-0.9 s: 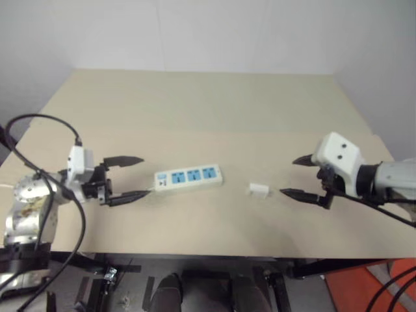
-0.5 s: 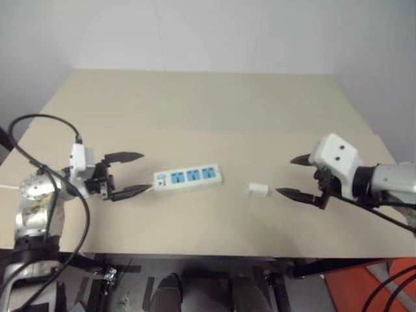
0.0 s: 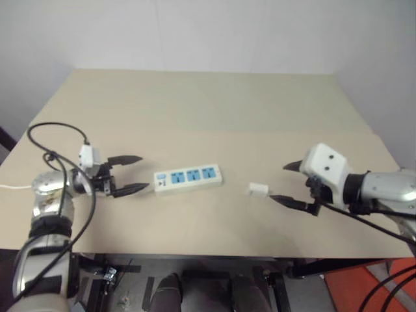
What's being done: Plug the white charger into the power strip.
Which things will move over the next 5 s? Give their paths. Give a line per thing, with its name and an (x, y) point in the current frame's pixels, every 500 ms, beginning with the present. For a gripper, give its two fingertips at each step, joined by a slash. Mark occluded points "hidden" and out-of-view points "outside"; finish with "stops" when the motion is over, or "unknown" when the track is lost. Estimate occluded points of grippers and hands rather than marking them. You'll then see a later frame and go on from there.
white power strip with blue sockets: (188, 178) (188, 178) (188, 178) (189, 176) (189, 175) (191, 177) (194, 179) (196, 181) (197, 184) (197, 186) (201, 194)
white charger: (258, 190) (258, 190) (258, 190) (258, 190) (258, 190) (258, 190) (258, 190) (258, 190) (237, 171) (216, 152) (191, 155)
left gripper: (143, 159)/(150, 184) (162, 163)/(167, 188) (165, 165)/(169, 190) (166, 167)/(171, 189) (166, 169)/(174, 189) (169, 170)/(175, 191) (172, 171)/(177, 193) (174, 172)/(178, 195) (175, 173)/(178, 196) (176, 175)/(178, 198) (180, 181)/(181, 205)
right gripper: (282, 168)/(268, 196) (280, 169)/(265, 198) (283, 171)/(267, 199) (284, 171)/(268, 199) (285, 170)/(269, 199) (275, 173)/(262, 198) (263, 176)/(255, 198) (255, 179)/(251, 197) (234, 161)/(231, 178) (213, 144)/(210, 159) (191, 146)/(186, 156)

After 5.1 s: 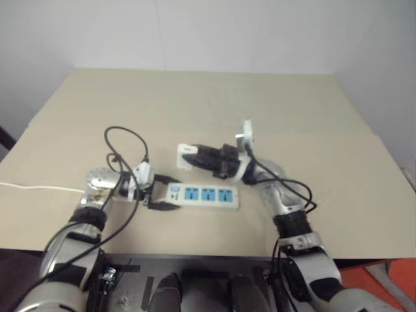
white charger: (186, 157) (185, 181) (189, 179) (190, 182) (191, 182) (191, 182) (190, 184) stops
right gripper: (187, 147)/(181, 156) (182, 172)/(180, 183) (185, 170)/(183, 180) (186, 173)/(184, 184) (187, 173)/(186, 184) (187, 173)/(185, 184) (187, 175)/(185, 186) (186, 177)/(184, 188) (186, 178)/(185, 189) (190, 174)/(188, 197) (201, 172)/(198, 198)

